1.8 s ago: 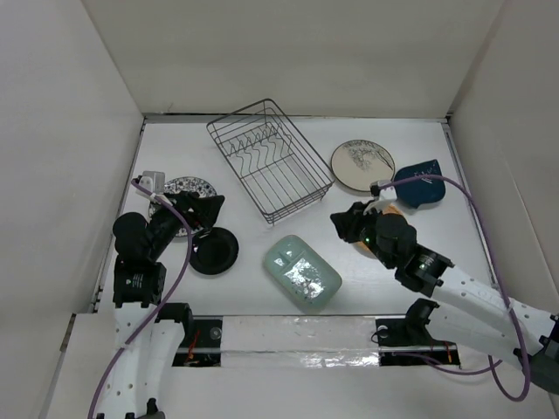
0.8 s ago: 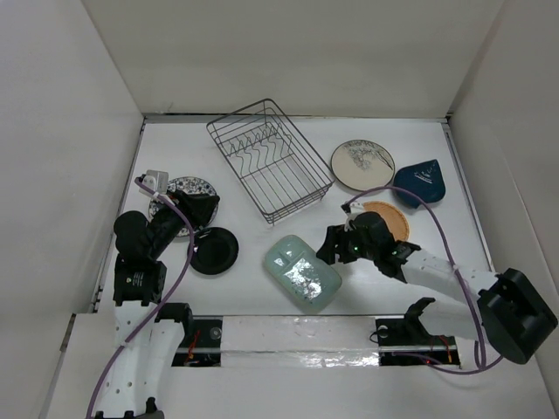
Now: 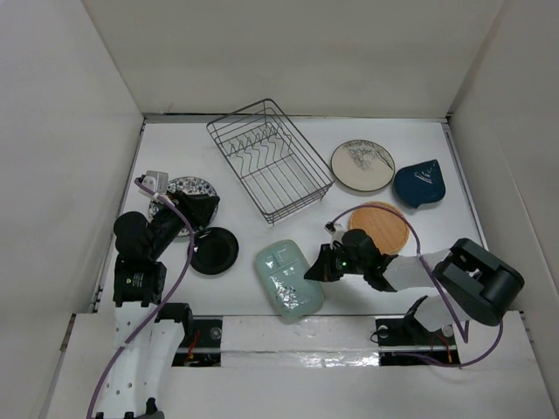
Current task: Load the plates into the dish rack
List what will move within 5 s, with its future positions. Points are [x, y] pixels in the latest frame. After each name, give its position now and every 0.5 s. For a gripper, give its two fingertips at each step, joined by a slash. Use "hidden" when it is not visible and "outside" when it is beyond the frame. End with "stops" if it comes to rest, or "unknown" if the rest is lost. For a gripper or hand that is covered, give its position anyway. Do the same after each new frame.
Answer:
pale green rectangular plate: [289, 279] [291, 193] [294, 150] [293, 128] [285, 129] [282, 128] [279, 137] stops
robot's right gripper: [305, 277]/[305, 277] [307, 212]/[307, 212] [319, 110]/[319, 110] [307, 110]/[307, 110] [299, 117]/[299, 117] [293, 121]/[293, 121] [278, 131]/[284, 126] [290, 118]/[290, 118] [391, 170]/[391, 171] [385, 177]/[393, 184] [379, 177]/[385, 185]

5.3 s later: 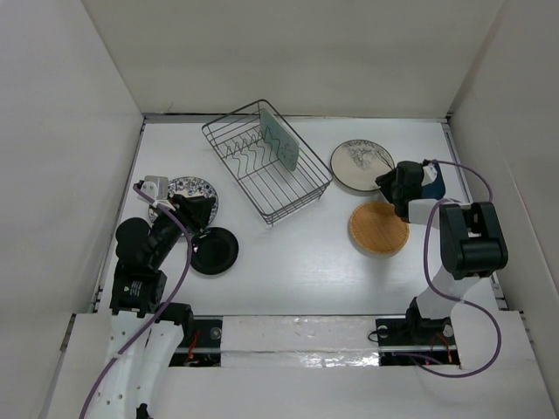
cream plate with tree pattern: [362, 165] [361, 164] [360, 163] [357, 157] [363, 147] [369, 137] [328, 114] [277, 110] [264, 118] [267, 113] [266, 120]
robot's right gripper: [379, 178]/[383, 186] [379, 182]/[382, 189] [372, 180]/[376, 187] [368, 175]/[370, 180] [371, 171]/[371, 171] [386, 155]/[386, 155] [351, 122]/[351, 122] [299, 106]/[299, 106] [280, 114]/[280, 114] [283, 108]/[283, 108] [279, 118]/[279, 118]

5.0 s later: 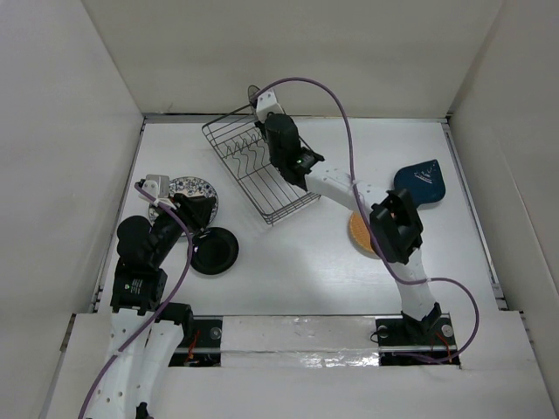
small black plate: [214, 251] [214, 251] [214, 251] [214, 251] [214, 251] [220, 248] [239, 220] [258, 131] [268, 133] stops
robot's right gripper: [279, 116]/[279, 116] [276, 133]/[283, 131] [285, 133]/[285, 133] [241, 263]/[251, 261] [233, 258]/[238, 260] [241, 258]/[241, 258] [265, 199]/[265, 199] [276, 125]/[276, 125] [277, 128]/[277, 128] [268, 127]/[268, 127] [276, 127]/[276, 127]

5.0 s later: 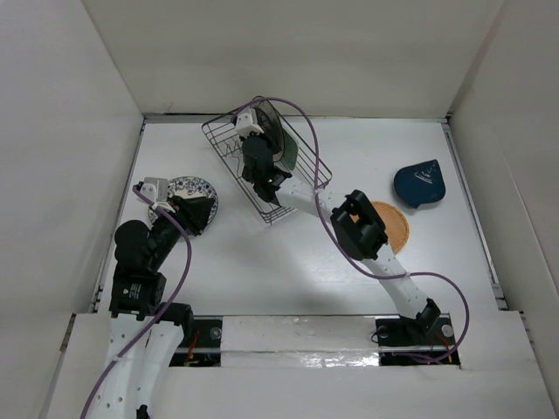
small black plate: [266, 132] [265, 135] [260, 141] [259, 141] [259, 141] [259, 141] [259, 141] hidden hidden hidden [259, 141]
dark blue leaf-shaped plate: [419, 183] [419, 183] [419, 183] [419, 183] [419, 183] [414, 180] [386, 125] [294, 109] [259, 134] [257, 135] [257, 142]
robot's right gripper: [276, 127]/[276, 127] [274, 131]/[274, 131] [275, 137]/[278, 137] [427, 169]/[428, 170] [431, 199]/[436, 214] [426, 196]/[426, 196] [408, 140]/[408, 140] [291, 100]/[291, 100] [262, 118]/[262, 118] [262, 120]/[262, 120] [261, 128]/[261, 128]

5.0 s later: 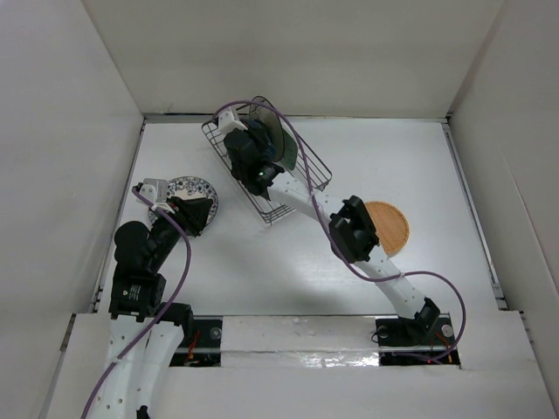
orange woven plate: [379, 228] [379, 228] [379, 228] [379, 228] [379, 228] [379, 227] [368, 210] [306, 132] [253, 117] hidden hidden
robot's right gripper: [261, 128]/[261, 128] [267, 133]/[267, 133] [262, 135]/[266, 134] [268, 146]/[277, 143] [389, 211]/[398, 217] [406, 237]/[416, 254] [394, 226]/[394, 226] [341, 139]/[341, 139] [257, 117]/[257, 117] [249, 127]/[249, 127] [244, 146]/[250, 144]

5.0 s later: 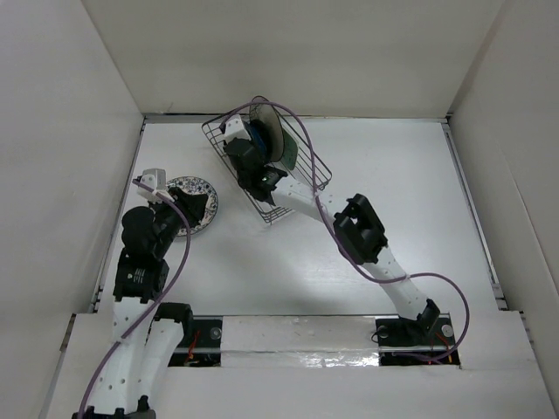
blue and white floral plate: [183, 206] [183, 206] [183, 206] [183, 206] [184, 203] [190, 202] [206, 189] [225, 179] [242, 167] [258, 154] [254, 113]
robot's left gripper: [200, 194]/[206, 194] [202, 200]/[212, 194] [169, 237]/[179, 215] [174, 240]/[179, 223] [178, 229]/[179, 227] [176, 226]/[177, 224] [185, 214]/[186, 212] [202, 203]/[203, 202] [200, 203]/[201, 201] [200, 194]/[217, 189] [210, 199]/[231, 198]
robot's right gripper: [244, 146]/[250, 144] [260, 154]/[260, 154] [278, 232]/[278, 232] [284, 227]/[287, 226] [289, 224]/[292, 223] [279, 222]/[299, 215] [255, 188]/[279, 181] [251, 172]/[271, 165] [251, 176]/[252, 175] [275, 144]/[277, 144] [266, 102]/[268, 101]

